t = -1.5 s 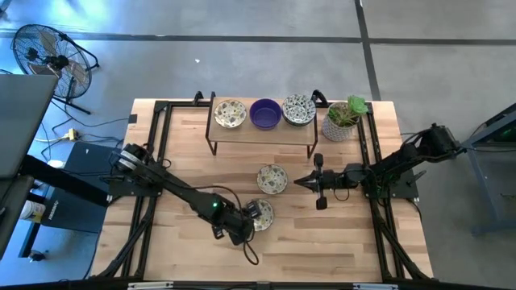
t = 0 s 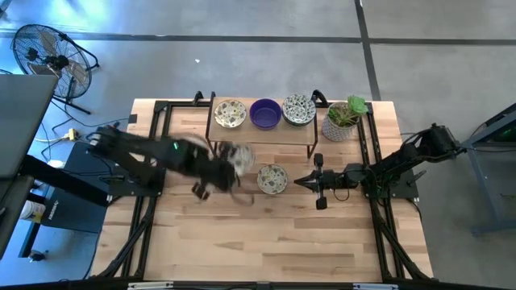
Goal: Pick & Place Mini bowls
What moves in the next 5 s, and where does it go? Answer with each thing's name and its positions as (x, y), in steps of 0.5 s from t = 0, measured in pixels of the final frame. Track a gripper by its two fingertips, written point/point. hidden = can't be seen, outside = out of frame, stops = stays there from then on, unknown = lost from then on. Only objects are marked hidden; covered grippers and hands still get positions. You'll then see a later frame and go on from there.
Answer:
cream patterned mini bowl: (239, 160) hidden hidden hidden (231, 112) stops
robot's left gripper: (229, 173)/(229, 173) (227, 127)/(227, 127) (228, 120)/(228, 121) (227, 124)/(227, 124) (228, 123)/(227, 126) (224, 119)/(223, 123) (228, 122)/(228, 123) (233, 147)/(233, 147) (236, 184)/(236, 184) (236, 189)/(236, 189) (235, 192)/(235, 192)
robot's right gripper: (295, 182)/(295, 182) (295, 182)/(295, 182) (295, 183)/(295, 182) (295, 183)/(295, 183) (295, 183)/(295, 183) (295, 183)/(295, 183) (295, 184)/(295, 184) (291, 181)/(291, 180) (287, 193)/(287, 184) (284, 190)/(283, 185) (281, 191)/(281, 190)

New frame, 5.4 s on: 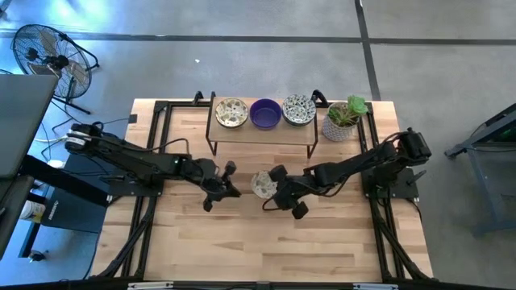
cream patterned mini bowl: (266, 184) (260, 191) (259, 192) (256, 193) (254, 193) (251, 187) (244, 174) (234, 151) (225, 122) (228, 101) (230, 101)
robot's left gripper: (241, 195)/(240, 196) (247, 195)/(242, 200) (252, 197)/(246, 202) (247, 198)/(245, 200) (244, 199)/(244, 199) (243, 198)/(242, 198) (236, 187)/(236, 187) (225, 162)/(225, 162) (218, 137)/(218, 137) (222, 116)/(222, 116) (227, 115)/(227, 115)
robot's right gripper: (274, 197)/(274, 197) (270, 203)/(270, 202) (268, 205)/(268, 205) (267, 205)/(267, 205) (265, 206)/(264, 204) (266, 207)/(263, 202) (279, 207)/(276, 199) (273, 201)/(273, 200) (277, 197)/(277, 197) stops

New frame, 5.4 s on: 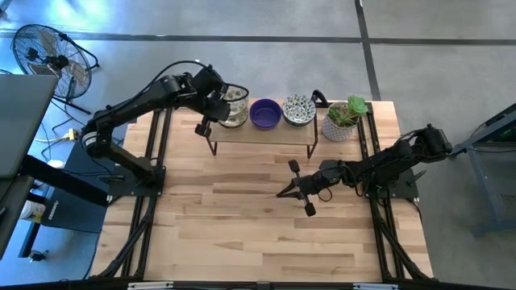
cream patterned mini bowl: (231, 101) (235, 105) (233, 107) (231, 109) stops
robot's left gripper: (227, 116)/(227, 116) (228, 118)/(227, 119) (229, 120)/(228, 123) (228, 116)/(224, 124) (228, 115)/(225, 123) (231, 124)/(231, 125) (232, 123)/(232, 123) (228, 143)/(228, 143) (218, 148)/(218, 148) (199, 143)/(199, 143) (196, 143)/(196, 143)
robot's right gripper: (277, 197)/(277, 196) (277, 197)/(277, 196) (277, 197)/(277, 196) (277, 197)/(277, 196) (277, 197)/(277, 196) (277, 197)/(277, 197) (279, 183)/(279, 182) (293, 149)/(293, 149) (306, 146)/(306, 146) (320, 145)/(320, 145) (324, 145)/(324, 145)

